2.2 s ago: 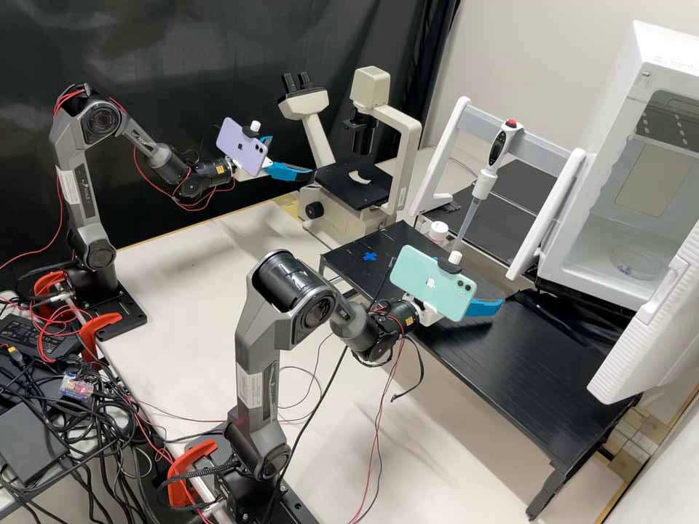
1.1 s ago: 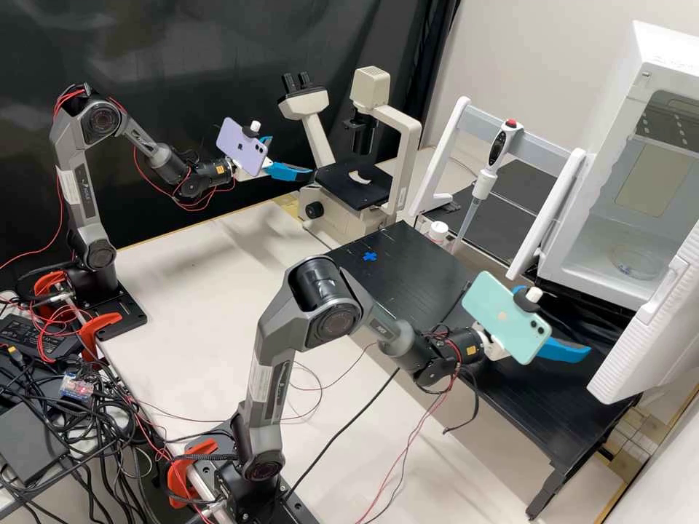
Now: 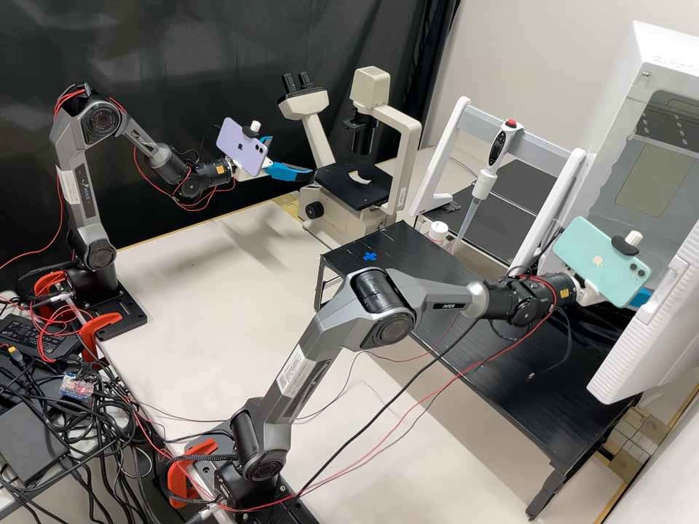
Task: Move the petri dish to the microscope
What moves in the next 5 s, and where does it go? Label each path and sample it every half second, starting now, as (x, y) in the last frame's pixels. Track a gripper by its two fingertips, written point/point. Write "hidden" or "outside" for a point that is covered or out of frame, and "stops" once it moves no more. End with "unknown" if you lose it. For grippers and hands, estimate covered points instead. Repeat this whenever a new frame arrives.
robot's right gripper: (678, 299)/(617, 244) (667, 289)/(608, 243) (660, 293)/(603, 247) (674, 297)/(612, 250) (670, 300)/(609, 255) (664, 301)/(604, 256) (652, 288)/(613, 260) (649, 288)/(610, 260) (649, 288)/(610, 260) (651, 290)/(613, 262) (653, 295)/(614, 266)

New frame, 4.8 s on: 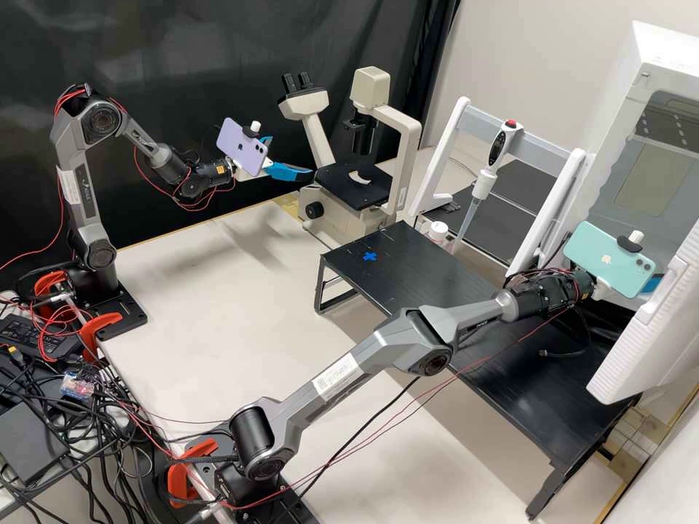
clear petri dish: hidden hidden hidden hidden hidden hidden hidden hidden hidden (368, 152) (347, 154)
robot's right gripper: (651, 291)/(612, 262) (652, 300)/(612, 270) (643, 312)/(601, 280) (607, 341)/(566, 305) (564, 312)/(522, 278) (484, 264)/(440, 237) (420, 224)/(375, 207) (401, 202)/(357, 187) (384, 198)/(343, 181) (411, 187)/(373, 162) (374, 159)/(332, 143)

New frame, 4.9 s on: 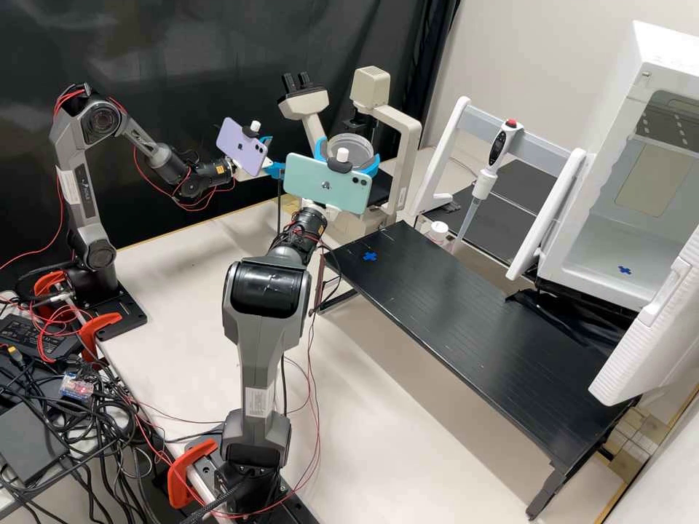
clear petri dish: (348, 153) (340, 159) (334, 163) hidden hidden hidden hidden hidden hidden hidden hidden
robot's right gripper: (375, 159)/(333, 142) (366, 162)/(324, 147) (356, 165)/(317, 154) (352, 168)/(314, 160) (360, 177)/(324, 172) (364, 177)/(328, 173) (369, 181)/(334, 178) (396, 190)/(360, 183) (392, 191)/(357, 183) (376, 183)/(340, 177) (380, 185)/(345, 176)

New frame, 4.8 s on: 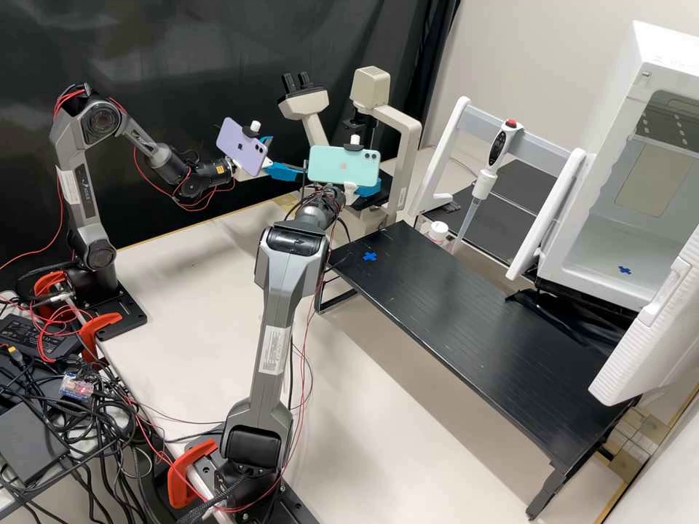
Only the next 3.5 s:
robot's right gripper: (378, 181)/(342, 174) (374, 192)/(340, 181) (372, 189)/(338, 179) (375, 188)/(341, 180) (387, 192)/(334, 179) (387, 192)/(335, 179) (375, 184)/(319, 173) (373, 183)/(313, 167)

